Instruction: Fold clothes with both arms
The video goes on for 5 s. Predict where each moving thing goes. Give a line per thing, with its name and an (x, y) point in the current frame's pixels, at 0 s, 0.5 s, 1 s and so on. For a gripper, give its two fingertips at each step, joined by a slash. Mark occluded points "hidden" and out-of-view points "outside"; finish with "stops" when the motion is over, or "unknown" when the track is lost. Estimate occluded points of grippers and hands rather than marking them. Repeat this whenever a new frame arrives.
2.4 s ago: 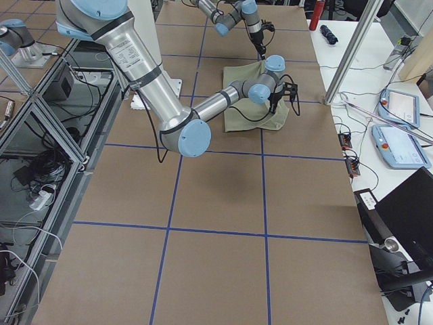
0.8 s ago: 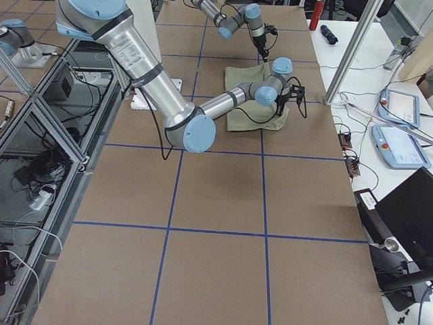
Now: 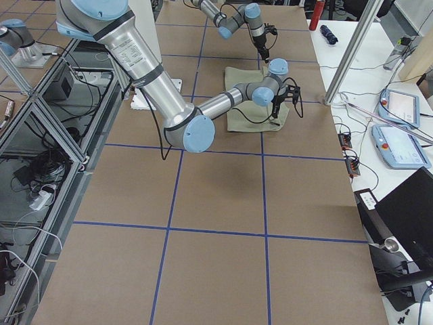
olive green shirt: (255, 100) (255, 100) (255, 100) (255, 100) (255, 100) (254, 100) (252, 101) (243, 110) (222, 119) (216, 122) (212, 123)
robot's left gripper: (264, 60)/(267, 63) (263, 56)/(267, 61) (263, 54)/(268, 60) (263, 54)/(267, 59) (263, 54)/(267, 59) (263, 54)/(267, 59) (263, 53)/(267, 58) (263, 53)/(267, 58) (263, 53)/(268, 58) (262, 54)/(266, 60) (251, 59)/(254, 64)
robot's right gripper: (277, 111)/(276, 117) (274, 105)/(271, 119) (253, 110)/(249, 124) (238, 119)/(235, 133) (234, 123)/(231, 133) (231, 130)/(231, 130) (224, 129)/(224, 129) (204, 133)/(204, 134) (171, 135)/(171, 135) (161, 130)/(160, 133) (192, 113)/(187, 126)

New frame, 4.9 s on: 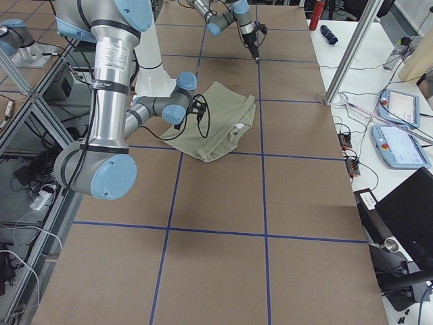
olive green shirt: (212, 123) (212, 123) (212, 123) (212, 123) (212, 123) (215, 120) (219, 116) (231, 110) (243, 106) (246, 106) (250, 107)
robot's left gripper: (254, 58)/(257, 63) (229, 71)/(234, 76) (214, 80)/(220, 85) (214, 82)/(220, 87) (216, 85)/(220, 89) (219, 86)/(219, 87) (234, 79)/(235, 79) (255, 75)/(256, 76) (274, 77)/(275, 77) (287, 83)/(287, 84) (290, 84)/(291, 84)
robot's right gripper: (184, 117)/(179, 128) (219, 101)/(214, 116) (233, 95)/(228, 111) stops

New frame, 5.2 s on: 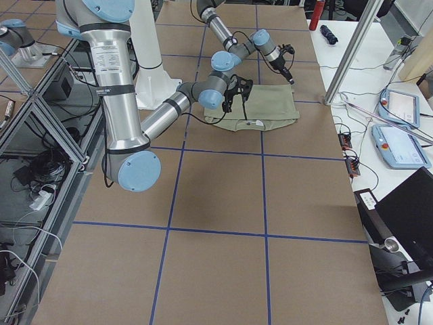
robot's left gripper: (290, 82)/(293, 84) (292, 72)/(298, 77) (278, 63)/(283, 68) (262, 50)/(265, 54) (258, 49)/(261, 52) (257, 50)/(260, 54) (256, 51)/(259, 54) (256, 51)/(259, 55) (255, 51)/(258, 55) (254, 53)/(257, 56) (252, 53)/(256, 57)
robot's right gripper: (236, 95)/(230, 111) (236, 97)/(230, 113) (235, 100)/(232, 115) (231, 98)/(231, 110) (218, 102)/(219, 113) (214, 108)/(216, 117) (213, 111)/(215, 119) (211, 111)/(214, 120) (212, 113)/(214, 122) (213, 120)/(216, 129) (215, 126)/(218, 136)

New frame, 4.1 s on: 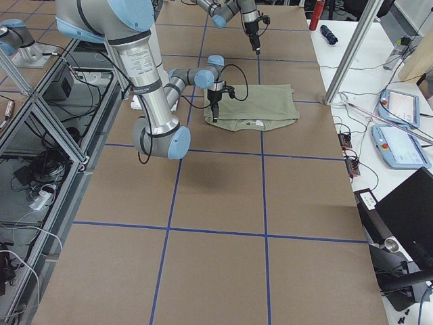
robot's right gripper: (212, 114)/(215, 122) (213, 122)/(216, 130) (217, 124)/(220, 134) (231, 106)/(235, 116) (237, 107)/(242, 116) (242, 112)/(248, 121) (245, 115)/(250, 124) (245, 115)/(250, 124) (248, 120)/(254, 129) (253, 126)/(260, 135) (264, 112)/(271, 121)

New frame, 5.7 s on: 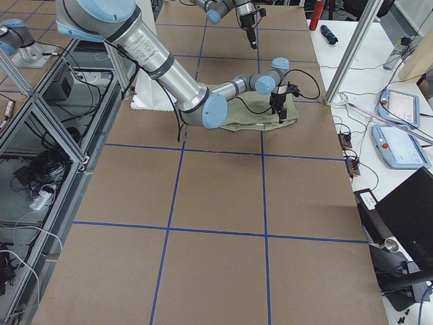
robot's left gripper: (253, 48)/(255, 50) (253, 48)/(255, 50) (254, 48)/(255, 50) (248, 53)/(251, 55) (221, 73)/(225, 76) (202, 83)/(207, 88) (204, 86)/(209, 91) (207, 86)/(211, 90) stops
robot's right gripper: (273, 114)/(280, 123) (278, 121)/(285, 130) (285, 128)/(292, 137) (281, 114)/(288, 124) (264, 108)/(270, 120) (250, 106)/(254, 119) stops

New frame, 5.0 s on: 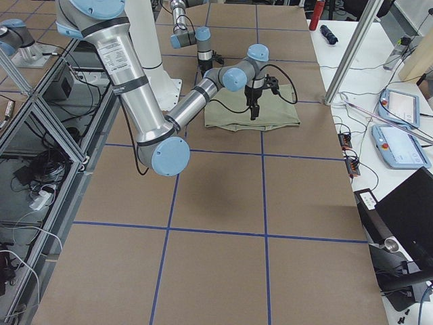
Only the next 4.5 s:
robot's right gripper: (248, 106)/(252, 119) (247, 104)/(250, 117) (233, 95)/(231, 108) (216, 97)/(212, 109) (210, 107)/(204, 118) (209, 112)/(202, 123) (208, 113)/(201, 123) (208, 114)/(201, 123) (207, 115)/(201, 122) (205, 118)/(204, 119)

